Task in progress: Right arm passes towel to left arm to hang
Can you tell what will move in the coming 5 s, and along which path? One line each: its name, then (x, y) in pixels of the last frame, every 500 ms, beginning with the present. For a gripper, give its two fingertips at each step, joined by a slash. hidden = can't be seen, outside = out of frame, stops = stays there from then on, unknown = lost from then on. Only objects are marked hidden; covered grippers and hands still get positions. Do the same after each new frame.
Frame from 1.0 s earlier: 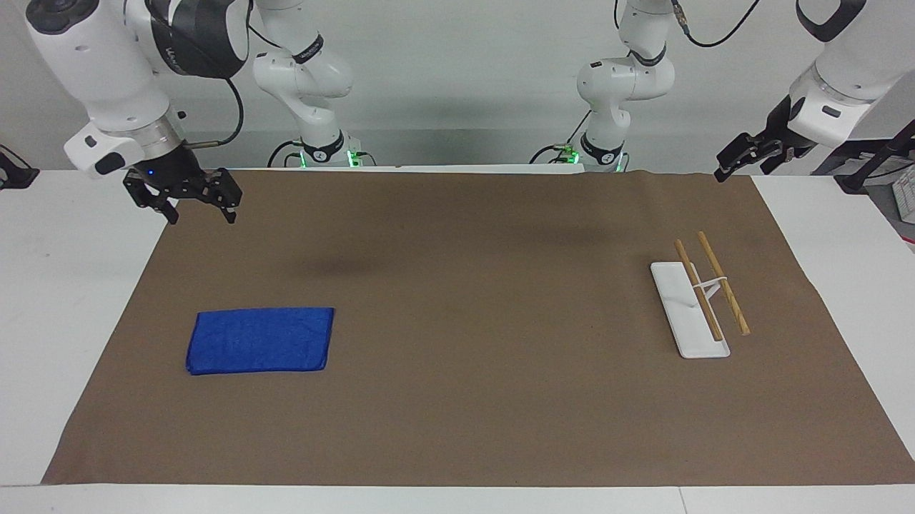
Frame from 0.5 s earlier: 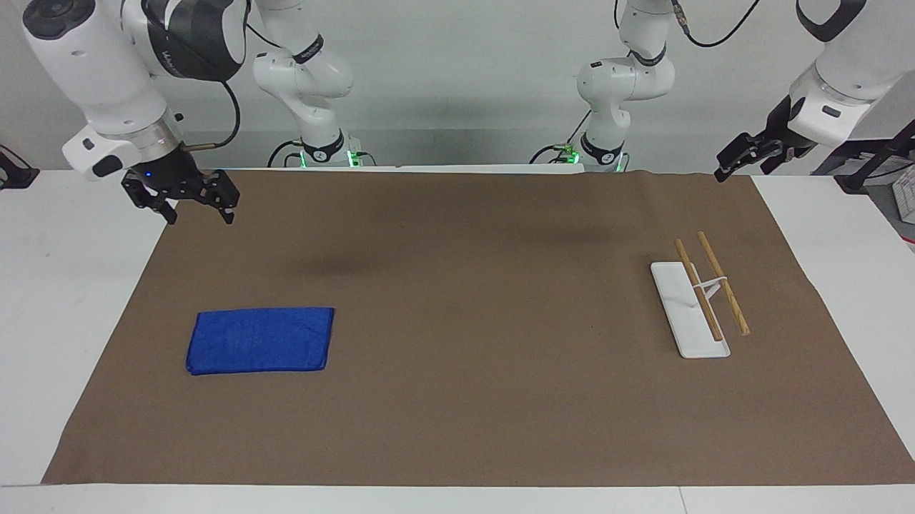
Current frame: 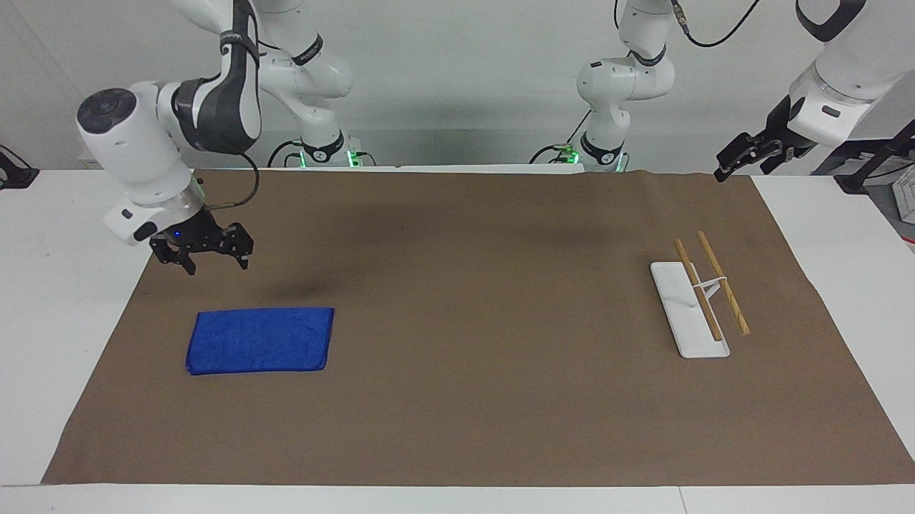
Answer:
blue towel: (260, 340) (260, 340) (260, 340) (260, 340) (260, 338) (274, 322) (333, 290) (450, 257) (523, 236) (542, 227) (543, 229)
robot's left gripper: (722, 177)/(765, 169) (722, 177)/(765, 169) (722, 177)/(765, 169) (722, 177)/(765, 169) (722, 177)/(765, 169) (722, 177)/(765, 169) (723, 176)/(766, 168) (694, 209)/(709, 183) (621, 237)/(607, 202) (592, 237)/(569, 203) (576, 244)/(560, 223)
robot's right gripper: (196, 274)/(245, 268) (215, 321)/(258, 313) (215, 334)/(257, 325) (219, 336)/(259, 327) (236, 334)/(242, 332) (245, 305)/(251, 303) (327, 267)/(333, 268) (440, 233)/(444, 236) (528, 207)/(532, 210) stops

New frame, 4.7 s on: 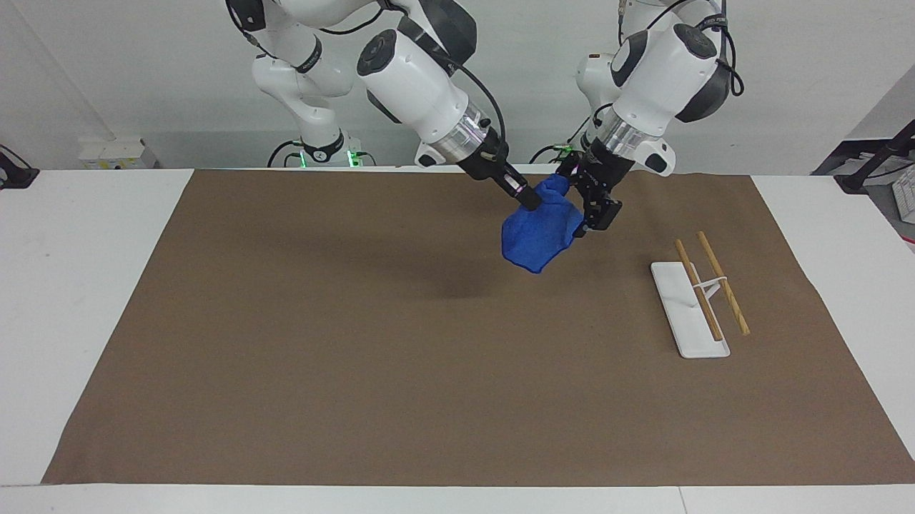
blue towel: (542, 228) (543, 230) (545, 231) (583, 252) (640, 271) (681, 277) (712, 282) (734, 284) (734, 283) (721, 286) (709, 291)
robot's left gripper: (578, 236)/(556, 204) (576, 242)/(570, 235) (576, 240)/(575, 239) (583, 242)/(583, 241) (660, 260)/(659, 259) (713, 264)/(712, 263) (755, 270)/(754, 270) (790, 272)/(790, 271) (782, 270)/(781, 269) (784, 268)/(780, 258) (809, 249)/(808, 223)
robot's right gripper: (535, 205)/(538, 208) (535, 205)/(538, 208) (535, 205)/(538, 208) (516, 208)/(534, 221) (396, 235)/(438, 238) (245, 237)/(293, 239) (172, 227)/(225, 226) stops

